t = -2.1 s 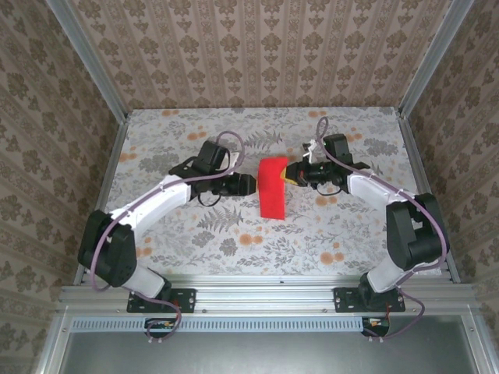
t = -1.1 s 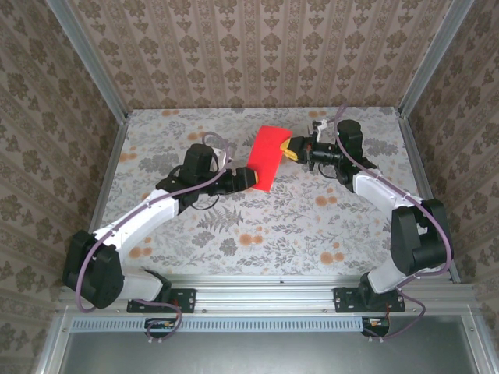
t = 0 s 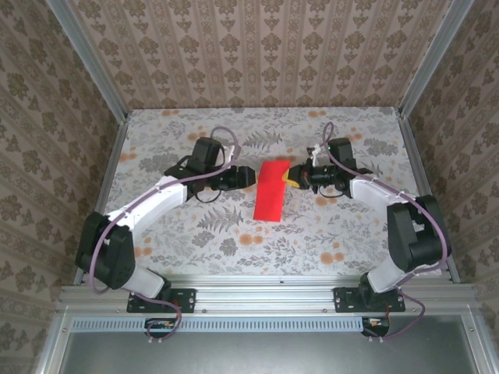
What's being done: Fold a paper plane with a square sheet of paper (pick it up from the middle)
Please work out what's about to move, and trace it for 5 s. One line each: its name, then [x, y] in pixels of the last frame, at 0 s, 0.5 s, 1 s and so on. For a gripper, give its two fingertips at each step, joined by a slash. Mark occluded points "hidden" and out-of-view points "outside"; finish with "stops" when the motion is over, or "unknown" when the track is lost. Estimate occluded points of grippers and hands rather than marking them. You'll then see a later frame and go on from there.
red folded paper: [271, 190] [274, 214] [274, 217] [274, 217] [274, 216] [274, 212] [271, 199] [268, 181] [267, 172] [267, 170] [267, 167]
robot's left gripper: [246, 181]/[256, 179] [267, 207]/[272, 206] [267, 210]/[271, 209] [267, 210]/[270, 209] [267, 209]/[271, 209] [267, 209]/[271, 209] [260, 195]/[270, 194] [241, 184]/[255, 182] [242, 189]/[254, 185] [245, 188]/[254, 184] [247, 188]/[251, 186]
robot's right gripper: [283, 178]/[283, 178] [284, 202]/[285, 203] [285, 204]/[287, 207] [282, 210]/[286, 213] [279, 215]/[282, 217] [281, 208]/[282, 209] [278, 196]/[279, 196] [276, 173]/[276, 174] [275, 163]/[275, 163] stops

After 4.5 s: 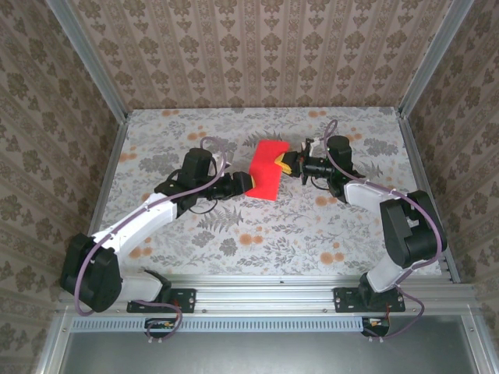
red folded paper: [267, 170] [267, 167] [265, 171] [260, 187] [264, 205] [269, 210] [273, 212] [276, 211] stops
robot's left gripper: [245, 188]/[254, 184] [247, 188]/[251, 186] [247, 189]/[247, 189] [245, 205]/[245, 205] [250, 220]/[250, 220] [254, 226]/[254, 226] [258, 226]/[258, 226] [260, 225]/[261, 225] [264, 222]/[264, 222] [270, 219]/[270, 219] [276, 216]/[276, 216]
robot's right gripper: [276, 161]/[276, 162] [276, 159]/[276, 160] [275, 162]/[275, 163] [267, 178]/[267, 178] [270, 198]/[270, 198] [275, 202]/[279, 205] [288, 196]/[296, 201] [282, 207]/[285, 208] [282, 210]/[286, 211] stops

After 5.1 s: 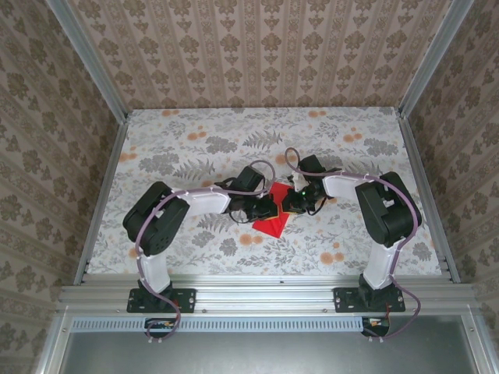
robot's left gripper: [277, 215]/[277, 215] [279, 213]/[279, 213] [279, 215]/[279, 215] [278, 217]/[278, 217] [279, 216]/[279, 216] [279, 217]/[281, 216] [279, 216]/[286, 214] [281, 214]/[290, 211] [283, 215]/[286, 214] stops
robot's right gripper: [282, 211]/[284, 212] [281, 212]/[283, 212] [281, 212]/[283, 212] [281, 212]/[283, 212] [281, 212]/[283, 212] [282, 211]/[284, 212] [284, 211]/[286, 211] [291, 203]/[293, 204] [289, 203]/[290, 203] [287, 210]/[287, 210] [287, 213]/[288, 213]

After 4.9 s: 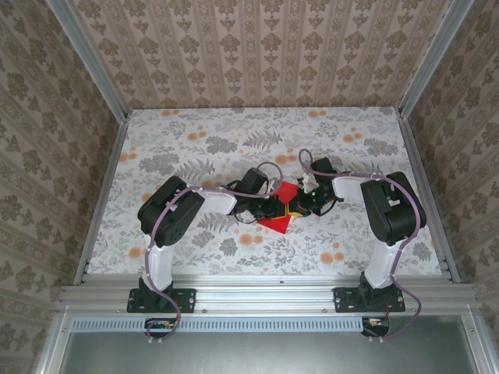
robot's left gripper: [284, 215]/[285, 215] [284, 215]/[285, 215] [286, 219]/[287, 219] [285, 227]/[286, 227] [286, 233]/[288, 233] [286, 240]/[287, 240] [281, 216]/[282, 216] [277, 213]/[279, 213] [277, 209]/[279, 209] stops
robot's right gripper: [287, 213]/[288, 213] [288, 213]/[288, 213] [288, 213]/[288, 213] [288, 213]/[288, 213] [288, 213]/[288, 213] [288, 213]/[288, 213] [288, 213]/[288, 213] [287, 213]/[288, 213] [286, 212]/[288, 213] [283, 207]/[285, 207] [277, 225]/[278, 225]

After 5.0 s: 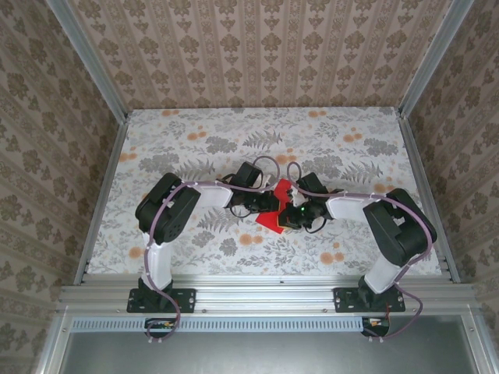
robot's left gripper: [277, 209]/[278, 209] [277, 209]/[279, 208] [278, 206]/[279, 205] [275, 197]/[276, 197] [272, 193]/[275, 193] [268, 186]/[274, 186] [272, 209]/[279, 210] [272, 213]/[279, 214] [257, 203]/[270, 204] [243, 203]/[258, 201] [243, 201]/[257, 196]
robot's right gripper: [277, 225]/[278, 225] [278, 227]/[279, 227] [279, 227]/[279, 227] [280, 227]/[280, 228] [283, 230]/[284, 230] [287, 226]/[290, 227] [292, 214]/[298, 217] [286, 216]/[291, 219] [283, 218]/[286, 219] [280, 211]/[281, 211] [277, 199]/[277, 199]

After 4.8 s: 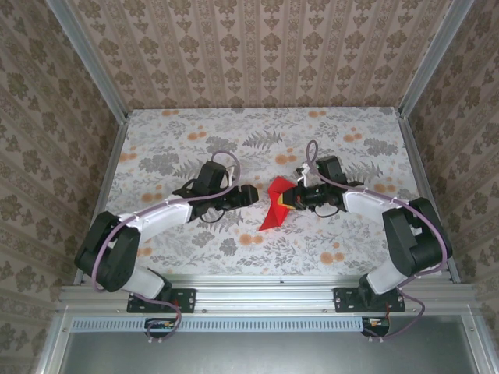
red folded paper: [279, 203] [277, 199] [276, 195] [276, 193] [278, 190] [279, 187] [280, 187] [280, 185] [281, 183] stops
robot's left gripper: [243, 200]/[257, 196] [249, 196]/[261, 189] [266, 185]/[275, 178] [270, 184]/[278, 177] [274, 184]/[279, 180] [275, 185]/[277, 183] [276, 186]/[276, 186] [275, 180]/[275, 180] [277, 176]/[277, 176] stops
robot's right gripper: [278, 202]/[278, 203] [275, 196]/[276, 196] [274, 191]/[274, 191] [279, 190]/[279, 190] [280, 190]/[281, 190] [281, 190]/[281, 190] [281, 189]/[282, 190] [288, 187]/[292, 195] [285, 189]/[289, 199] stops

